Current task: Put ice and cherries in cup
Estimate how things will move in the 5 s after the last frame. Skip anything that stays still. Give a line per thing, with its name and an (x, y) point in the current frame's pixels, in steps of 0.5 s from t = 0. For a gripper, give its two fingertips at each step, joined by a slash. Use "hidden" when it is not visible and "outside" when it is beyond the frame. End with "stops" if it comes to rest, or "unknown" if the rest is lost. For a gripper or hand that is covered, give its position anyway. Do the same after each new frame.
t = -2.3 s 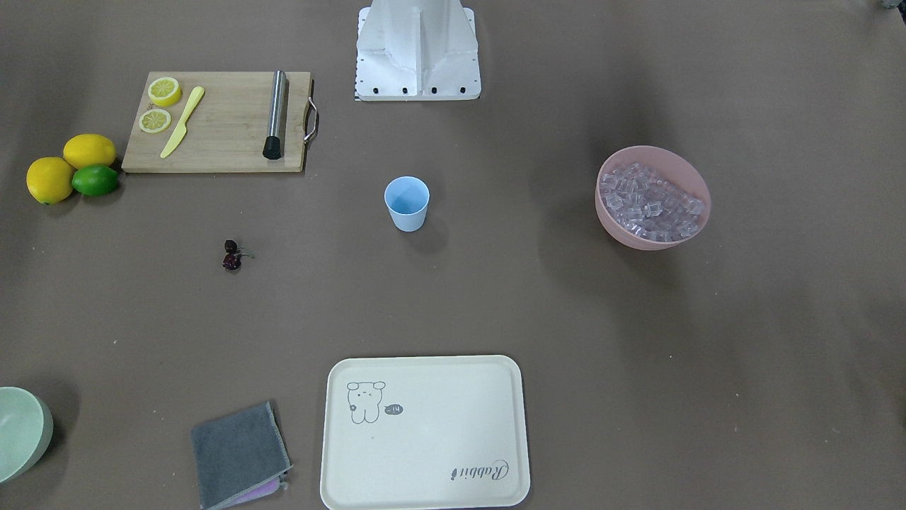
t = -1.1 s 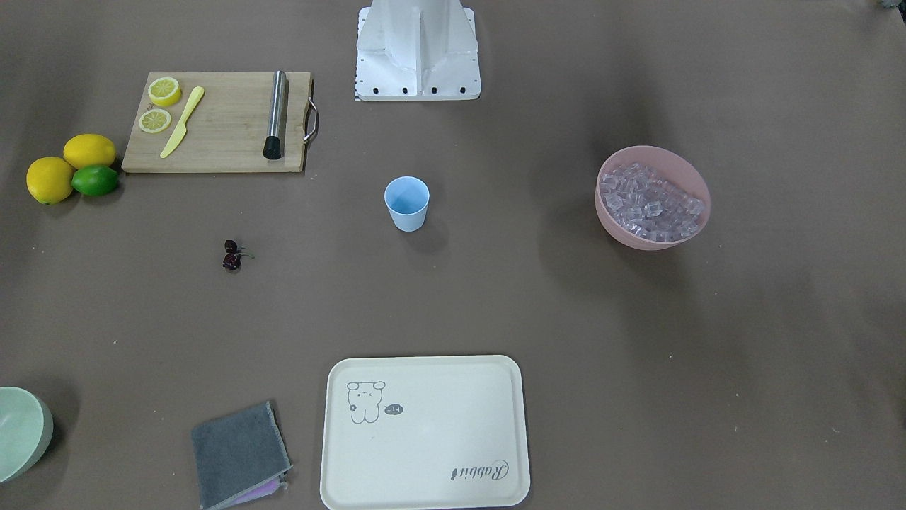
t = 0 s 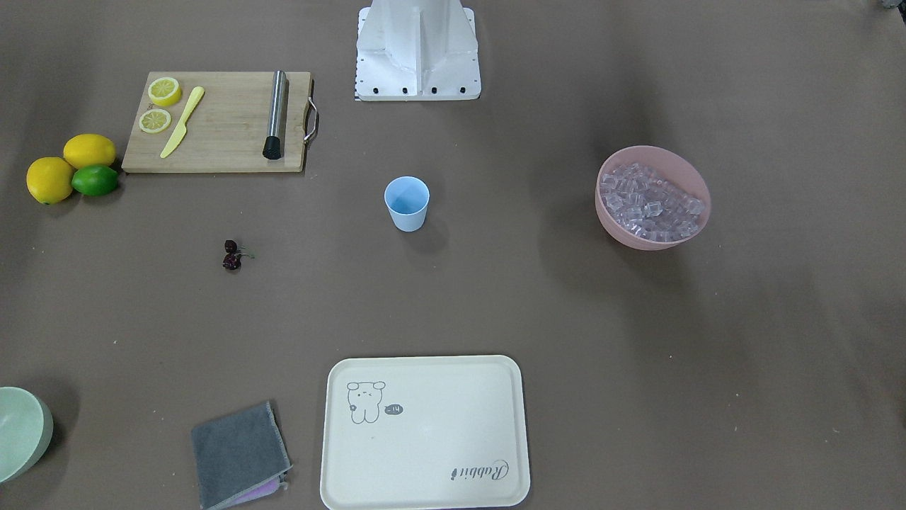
robot's left gripper: outside outside outside outside outside outside (903, 185)/(841, 163) (768, 207)/(714, 182) (658, 212)/(607, 189) (660, 203)/(611, 182) (663, 213)/(615, 192)

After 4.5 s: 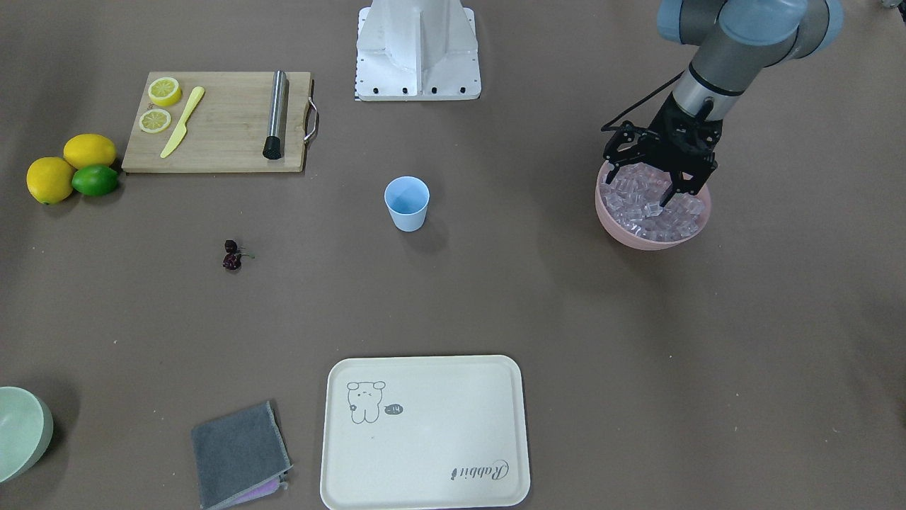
clear ice cube: (636, 213) (636, 213) (636, 213) (636, 213) (636, 213) (636, 213) (635, 214) (633, 216) (632, 218) (621, 214) (608, 208)
robot's left gripper: (661, 203)/(612, 182) (663, 213)/(615, 192) (663, 217)/(618, 197) (661, 222)/(619, 203) (660, 224)/(618, 205) (659, 225)/(617, 207) (656, 226)/(620, 211) (652, 227)/(619, 213) (643, 224)/(621, 214) (635, 217)/(620, 210) (645, 210)/(629, 203)

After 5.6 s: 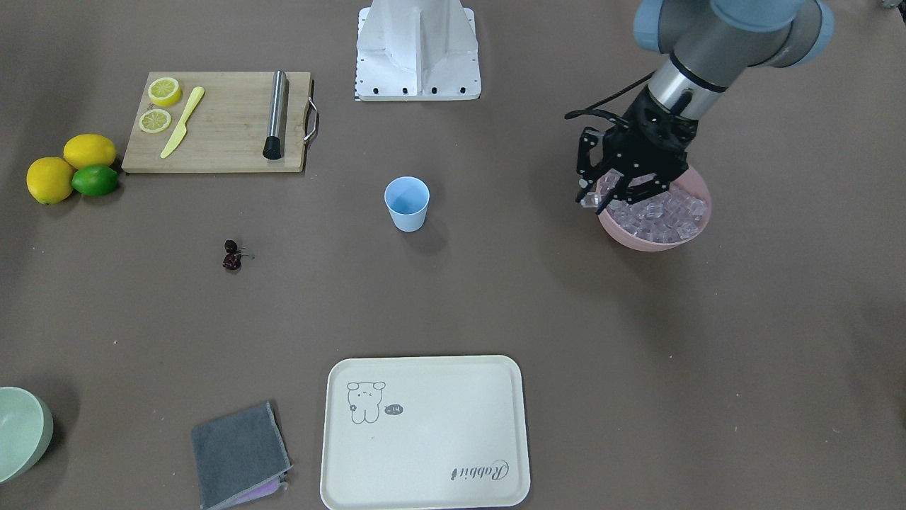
clear ice cube: (590, 201) (521, 195) (451, 189) (409, 188) (399, 194) hidden hidden hidden hidden hidden hidden
robot's left gripper: (594, 210)/(578, 200) (460, 180)/(445, 170) (422, 181)/(407, 172) (415, 198)/(400, 189) (406, 201)/(391, 193) (422, 198)/(378, 173) (491, 189)/(441, 164) (628, 166)/(573, 145) (698, 164)/(642, 142) (698, 171)/(648, 140) (709, 189)/(669, 155)

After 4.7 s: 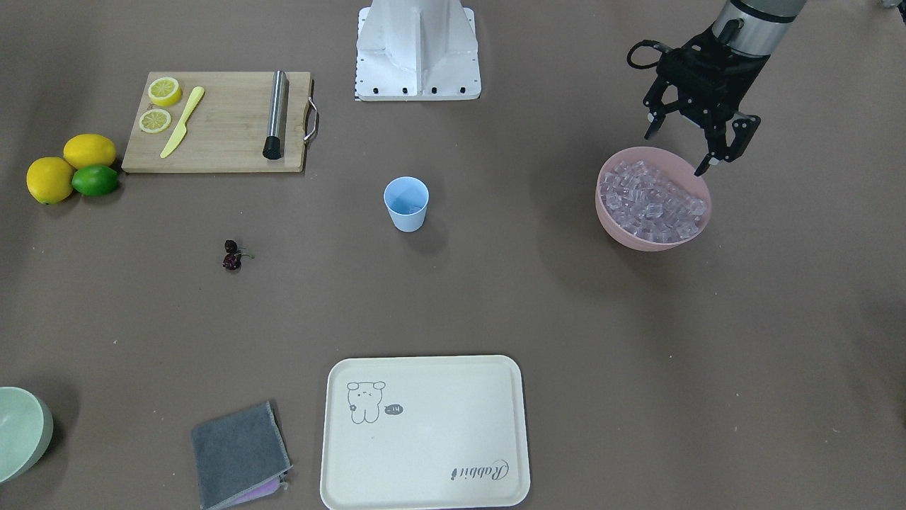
robot's left gripper: (697, 173)/(651, 140) (714, 195)/(678, 161) (719, 201)/(691, 170) (728, 214)/(704, 185) (720, 230)/(697, 201) (716, 229)/(693, 200) (708, 223)/(687, 194) (701, 219)/(682, 190) stops

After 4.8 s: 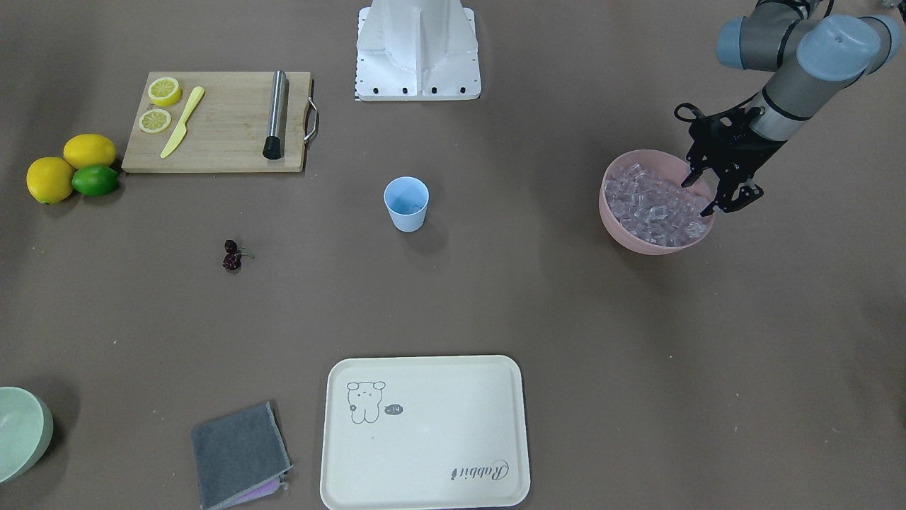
clear ice cube: (699, 205) (697, 203) (694, 200) (689, 198) (686, 193) (684, 181) (578, 178) (483, 168) (434, 158) (428, 165) (417, 174)
robot's left gripper: (704, 215)/(686, 188) (702, 212)/(685, 185) (697, 210)/(681, 184) (693, 208)/(683, 190) (689, 201)/(682, 189) (682, 188)/(673, 176) (581, 189)/(571, 175) (481, 177)/(470, 163) (435, 167)/(423, 154) (426, 173)/(414, 162) (407, 176)/(395, 165)

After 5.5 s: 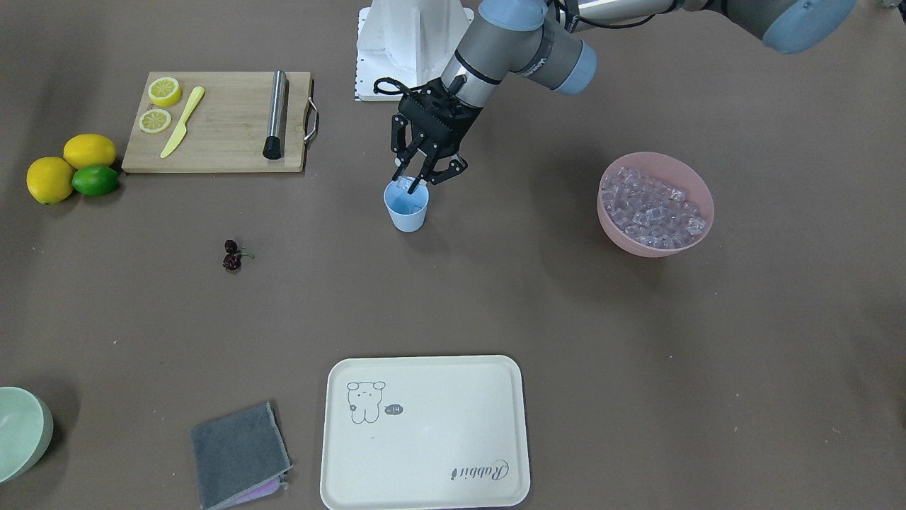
clear ice cube: (403, 184) (406, 194) (408, 203) stops
robot's left gripper: (410, 189)/(397, 179) (412, 193)/(399, 183) (423, 199)/(393, 175) (444, 198)/(403, 165) (573, 201)/(526, 171) (701, 176)/(650, 158) (712, 178)/(661, 169) (696, 186)/(645, 180) (684, 191)/(642, 186) (682, 205)/(640, 198) (684, 209)/(642, 202)

